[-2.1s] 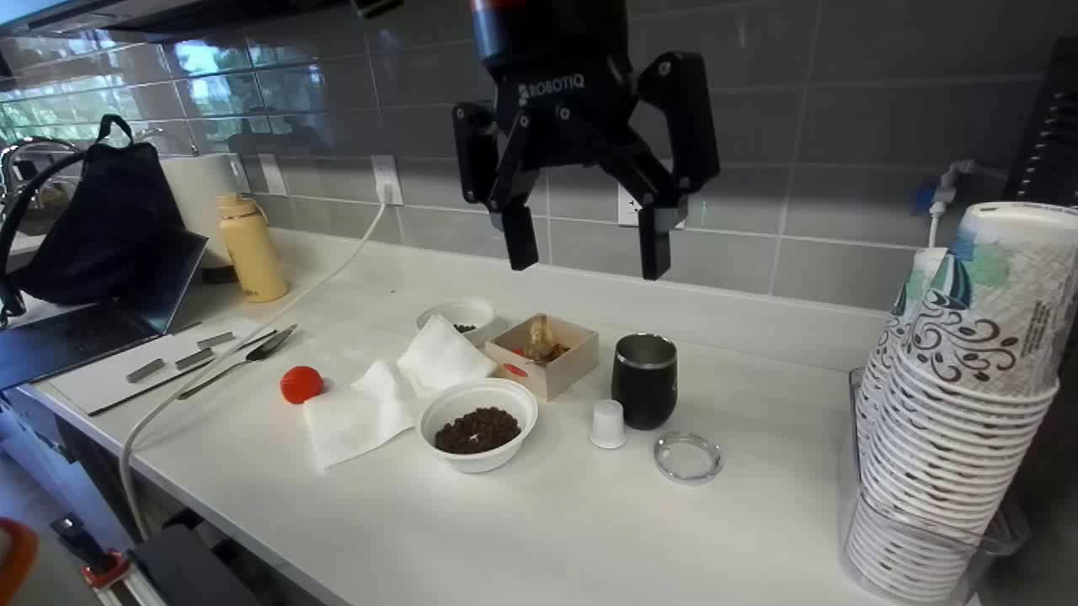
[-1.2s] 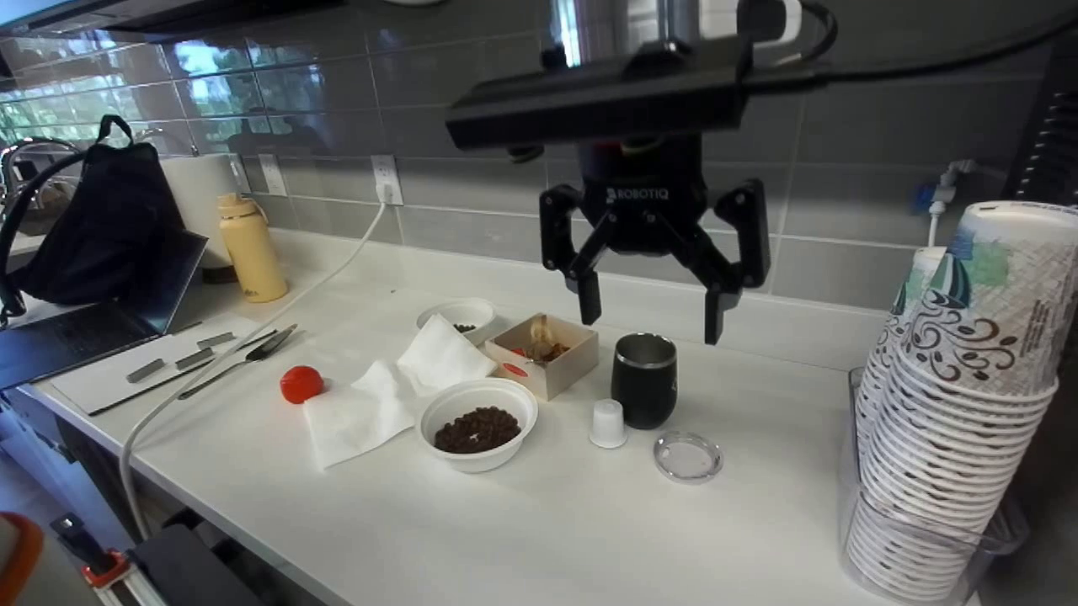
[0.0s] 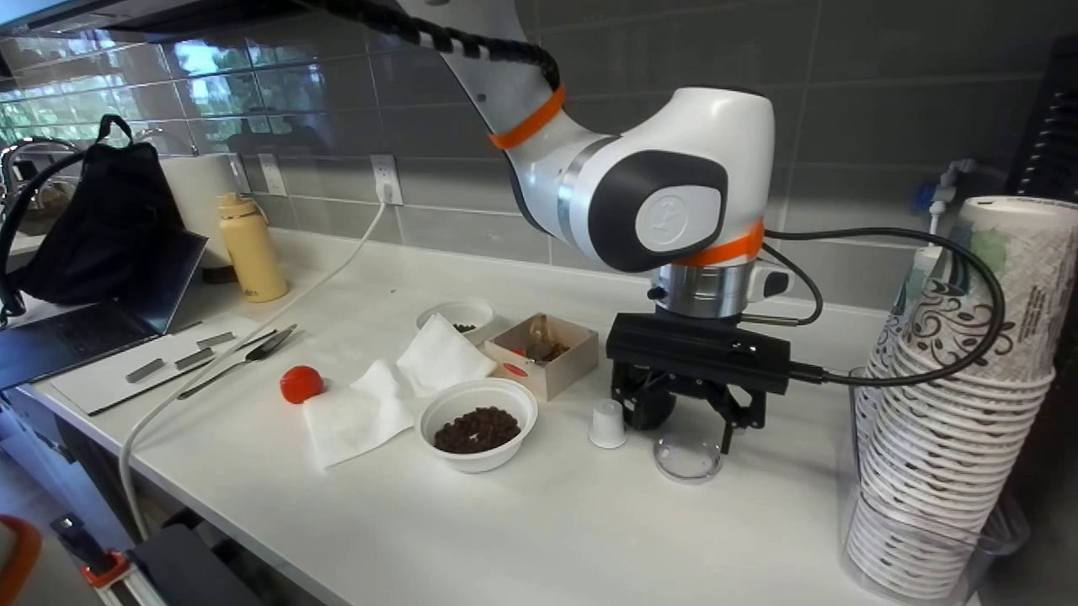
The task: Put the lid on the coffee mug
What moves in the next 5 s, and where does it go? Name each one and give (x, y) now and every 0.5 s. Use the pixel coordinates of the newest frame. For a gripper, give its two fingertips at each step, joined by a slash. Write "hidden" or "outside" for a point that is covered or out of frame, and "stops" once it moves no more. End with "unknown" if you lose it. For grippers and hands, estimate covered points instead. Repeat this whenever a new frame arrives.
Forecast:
gripper: (720, 447)/(640, 428) (726, 459)/(650, 440) (715, 467)/(642, 448) (715, 473)/(641, 455) (716, 470)/(643, 452) (713, 472)/(640, 453) (702, 487)/(629, 467) (691, 482)/(651, 472) (696, 482)/(660, 473) (731, 457)/(655, 444) (720, 436)/(646, 430)

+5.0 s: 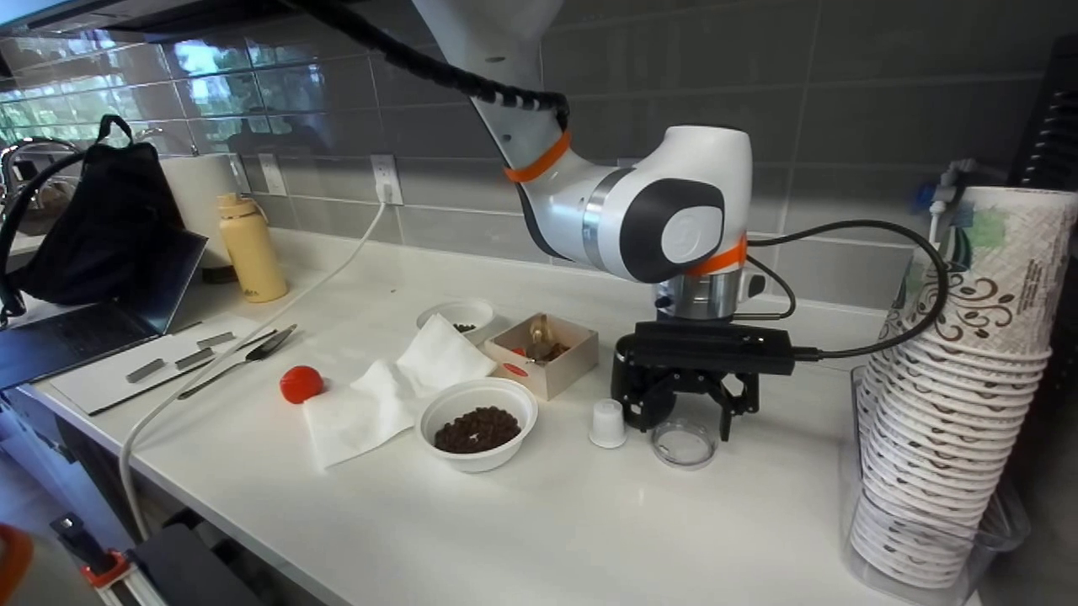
gripper: (720, 436)/(646, 430) (722, 437)/(650, 432) (710, 440)/(641, 435) (713, 441)/(644, 436) (714, 441)/(645, 436) (718, 441)/(649, 437) (724, 439)/(654, 436) (732, 437)/(661, 436) (722, 449)/(653, 447) (721, 445)/(657, 444) (733, 450)/(667, 447)

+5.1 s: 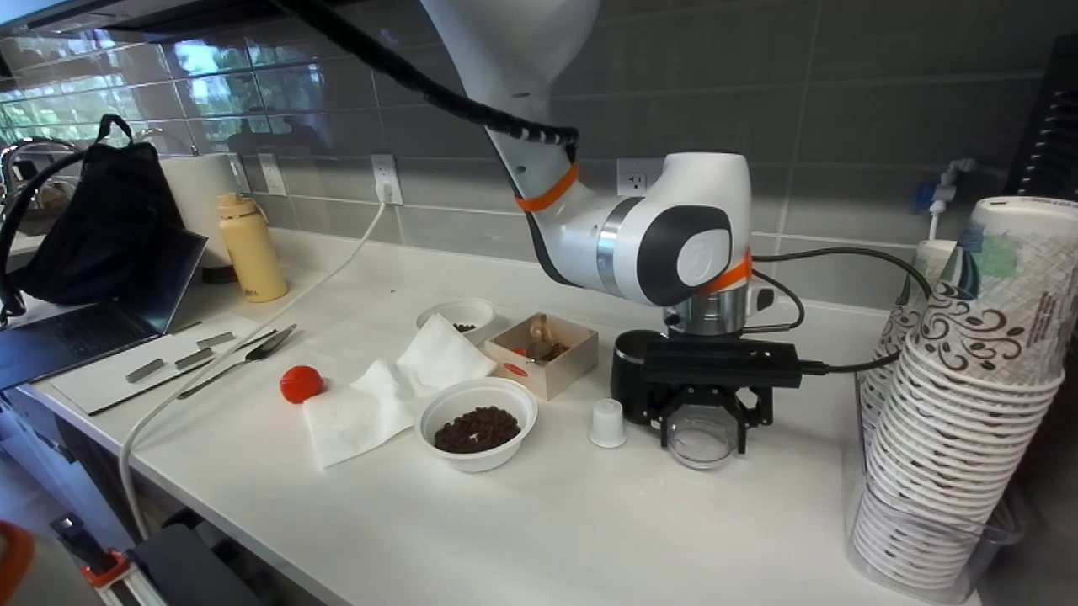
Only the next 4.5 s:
clear plastic lid: (701, 436) (691, 393) (680, 350) (651, 326) (644, 325) (647, 334) (647, 337) stops
gripper: (735, 449)/(668, 444) (735, 405)/(662, 400) (719, 357)/(646, 356) (686, 332)/(620, 335) (678, 329)/(614, 332) (680, 339)/(617, 341) (679, 340)/(618, 342) (678, 344)/(617, 345) (679, 344)/(613, 346) (688, 340)/(620, 340)

